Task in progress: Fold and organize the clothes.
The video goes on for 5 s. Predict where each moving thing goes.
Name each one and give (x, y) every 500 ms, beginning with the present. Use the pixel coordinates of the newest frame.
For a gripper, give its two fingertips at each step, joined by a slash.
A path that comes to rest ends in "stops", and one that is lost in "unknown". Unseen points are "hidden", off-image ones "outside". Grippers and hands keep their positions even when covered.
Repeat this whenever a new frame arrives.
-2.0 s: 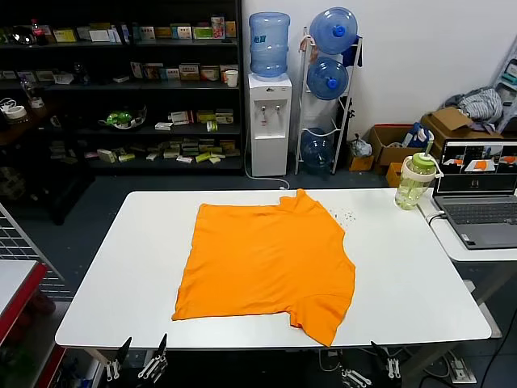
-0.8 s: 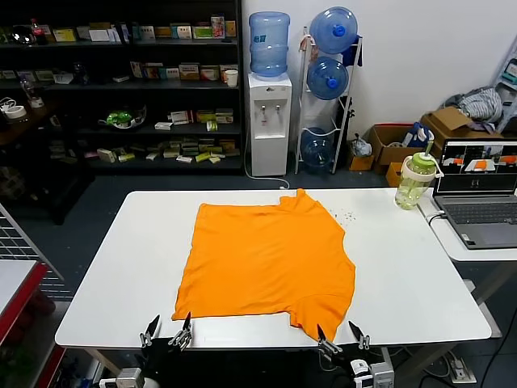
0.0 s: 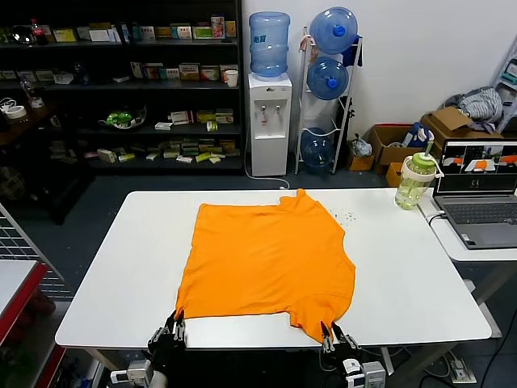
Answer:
orange T-shirt: (271, 264) (268, 266) (270, 282) (269, 266) (268, 256) (268, 256) (268, 256) (268, 256) (268, 256) (268, 264) (269, 276)
robot's left gripper: (175, 311)/(182, 310) (173, 313)/(175, 313) (170, 324)/(172, 324) (172, 287)/(174, 287) (182, 266)/(184, 266) (170, 268)/(188, 267) (166, 293)/(196, 292) (167, 292)/(197, 290) (176, 290)/(192, 289) (176, 290)/(178, 290) (164, 300)/(166, 300)
robot's right gripper: (331, 322)/(325, 323) (339, 326)/(336, 326) (345, 331)/(343, 331) (340, 280)/(338, 280) (328, 249)/(325, 249) (344, 251)/(324, 252) (359, 279)/(330, 282) (359, 291)/(332, 293) (352, 294)/(341, 295) (354, 294)/(351, 294) (367, 309)/(364, 309)

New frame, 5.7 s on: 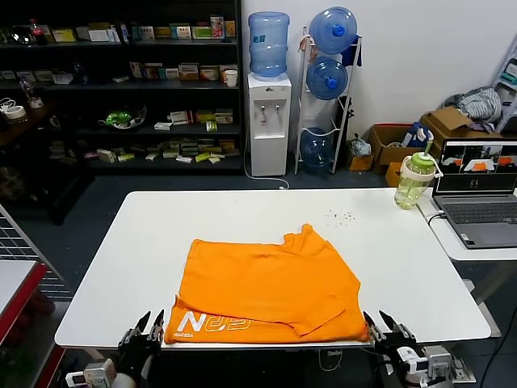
orange T-shirt: (269, 293) (269, 293) (269, 293) (269, 293) (269, 293) (268, 292) (267, 291) (267, 297) (268, 306) stops
robot's left gripper: (147, 310)/(164, 308) (153, 266)/(182, 263) (175, 245)/(201, 243) (182, 242)/(207, 241) (191, 242)/(204, 241) (197, 241)/(198, 241) (192, 236)/(193, 236) (190, 253)/(192, 253) (190, 270)/(192, 270) (184, 278)/(190, 279) (170, 287)/(194, 290)
robot's right gripper: (382, 303)/(361, 304) (358, 240)/(330, 239) (336, 231)/(311, 230) (327, 236)/(305, 236) (318, 238)/(310, 238) (317, 233)/(315, 233) (327, 238)/(325, 238) (341, 253)/(339, 253) (349, 271)/(346, 271) (354, 284)/(348, 285) (370, 286)/(344, 288)

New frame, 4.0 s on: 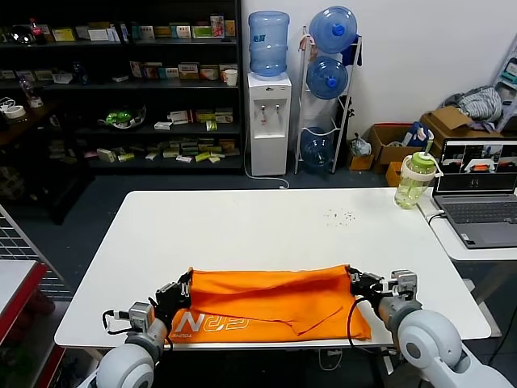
orange T-shirt: (268, 306) (268, 307) (269, 308) (269, 310) (263, 309) (250, 307) (214, 305) (178, 302) (174, 301) (185, 300) (185, 301)
robot's left gripper: (190, 270)/(192, 270) (184, 278)/(190, 279) (170, 287)/(194, 290) (170, 298)/(197, 299) (180, 300)/(189, 300) (167, 290)/(170, 290) (89, 279)/(92, 279) (71, 269)/(74, 270) (153, 278)/(156, 278) (193, 277)/(196, 277) (192, 277)/(209, 273)
robot's right gripper: (349, 271)/(346, 271) (354, 284)/(348, 285) (370, 286)/(344, 288) (376, 287)/(344, 289) (377, 287)/(345, 289) (374, 282)/(343, 283) (364, 273)/(333, 275) (366, 272)/(335, 274) (378, 284)/(347, 284) (382, 292)/(350, 291) (381, 291)/(349, 291)

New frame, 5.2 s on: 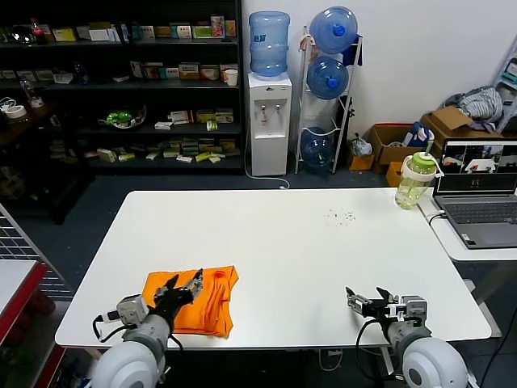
orange T-shirt: (184, 302) (184, 302) (184, 302) (184, 302) (184, 302) (184, 302) (181, 291) (153, 276) (127, 274) (101, 272) (107, 275)
robot's left gripper: (178, 275)/(203, 269) (136, 281)/(166, 280) (124, 288)/(150, 290) (128, 292)/(153, 294) (140, 294)/(156, 296) (151, 296)/(153, 297) (153, 280)/(155, 280) (124, 259)/(127, 259) (65, 261)/(68, 261) (71, 252)/(74, 252) (87, 258)/(90, 258)
robot's right gripper: (378, 290)/(347, 289) (373, 286)/(343, 286) (372, 287)/(341, 287) (374, 287)/(343, 287) (375, 288)/(344, 287) (374, 287)/(343, 287) (374, 279)/(343, 279) (377, 268)/(346, 269) (373, 268)/(342, 269) (372, 270)/(341, 271) (371, 271)/(340, 273)

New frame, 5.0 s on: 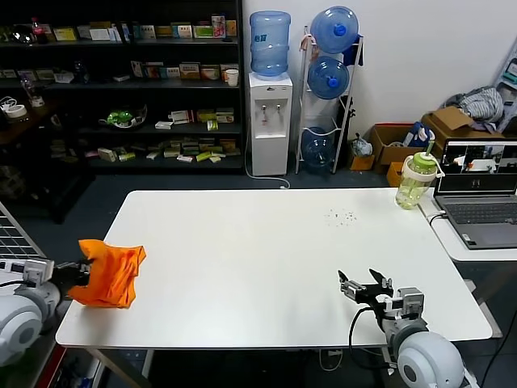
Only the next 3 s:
orange T-shirt: (107, 275) (170, 273) (233, 268) (251, 269) (263, 269) stops
robot's left gripper: (87, 258)/(90, 258) (194, 257)/(196, 257) (261, 251)/(263, 250) (282, 241)/(291, 239) (224, 231)/(246, 222) (134, 247)/(162, 243) (111, 271)/(143, 272)
robot's right gripper: (371, 271)/(340, 273) (380, 277)/(347, 277) (384, 282)/(352, 281) (384, 279)/(351, 278) (388, 257)/(356, 258) (421, 254)/(387, 256) (434, 265)/(396, 267)

